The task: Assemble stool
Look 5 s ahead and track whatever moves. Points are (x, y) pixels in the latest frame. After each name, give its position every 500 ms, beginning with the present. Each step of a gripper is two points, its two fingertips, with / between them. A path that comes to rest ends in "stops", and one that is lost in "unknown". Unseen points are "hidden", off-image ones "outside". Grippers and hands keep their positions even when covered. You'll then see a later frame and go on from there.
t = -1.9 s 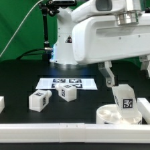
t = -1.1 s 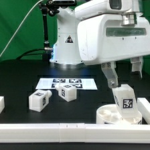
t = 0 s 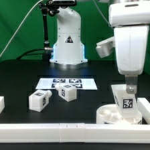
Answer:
white tagged stool leg: (125, 102) (125, 102) (125, 102) (125, 102) (126, 102) (128, 101) (135, 101) (138, 101) (140, 101) (143, 101) (144, 102)
round white stool seat: (119, 117) (119, 117) (119, 117) (119, 117) (119, 117) (120, 117) (125, 117) (128, 117) stops
gripper: (132, 92)/(132, 83) (135, 94)/(123, 86) (134, 99)/(121, 90) (131, 97)/(124, 92) (128, 97)/(126, 92) (127, 97)/(134, 92) (130, 97)/(143, 94) (132, 96)/(148, 94) (134, 94)/outside (136, 93)/outside (139, 93)/(149, 96)

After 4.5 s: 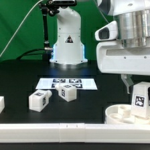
white tagged stool leg: (143, 101) (144, 102) (145, 102) (146, 103) (146, 103) (146, 103) (146, 103) (145, 103) (142, 103) stops
round white stool seat: (128, 117) (128, 117) (128, 117) (128, 117) (128, 117) (128, 117) (128, 117) (128, 117) (125, 117) stops
gripper: (136, 93)/outside (139, 93)/(149, 96) (137, 90)/outside (140, 85)/outside (141, 89)/outside (143, 90)/outside (146, 92)/outside (149, 92)/outside outside outside/(143, 84) outside/(144, 84)

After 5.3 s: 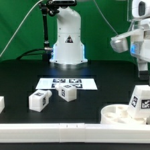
round white stool seat: (124, 117) (124, 117) (124, 117) (123, 116) (123, 116) (124, 116) (126, 116) (128, 117) (128, 117) (127, 115) (126, 114)
gripper: outside/(144, 79) (144, 97)/(137, 89) (141, 97)/(137, 92) (140, 97)/(137, 93) (134, 98)/(139, 93) (132, 97)/(144, 94) (132, 96)/(147, 94) (134, 96)/outside (138, 94)/outside (142, 93)/outside (144, 93)/outside

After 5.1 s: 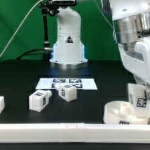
white tagged stool leg: (139, 101) (135, 103) stops
gripper: (144, 93)/outside (145, 79)/outside (142, 79)/outside (138, 80)/outside (136, 82)/outside (137, 86)/outside (139, 89)/outside (140, 91)/(145, 82) (141, 93)/(132, 85) (139, 98)/(132, 88) (139, 99)/(134, 91)

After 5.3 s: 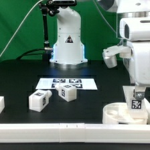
white tagged stool leg: (135, 103) (134, 103) (136, 104) (139, 103) (141, 103) (141, 103) (142, 103) (141, 104) (143, 104) (143, 104) (139, 101)
round white stool seat: (125, 115) (125, 115) (126, 115) (128, 116) (128, 116) (128, 116) (128, 116) (127, 116) (127, 114) (125, 112) (122, 112)
gripper: (138, 97)/(136, 92) (137, 97)/(137, 92) (133, 97)/(142, 93) (134, 97)/(147, 94) (133, 95)/(149, 95) (135, 94)/outside (137, 94)/outside (138, 94)/(145, 97) (144, 93)/(144, 96) outside/(149, 96) outside/(147, 95)

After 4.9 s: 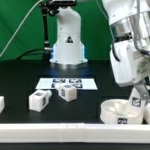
gripper: outside/(149, 97) (137, 72)/(134, 80) (136, 72)/(133, 79) (108, 77)/(118, 81) (105, 78)/(118, 82) (96, 82)/(116, 85) (89, 84)/(118, 83) (88, 86)/(116, 82) (67, 91)/(93, 87) (66, 92)/(92, 88) (60, 94)/(84, 90)

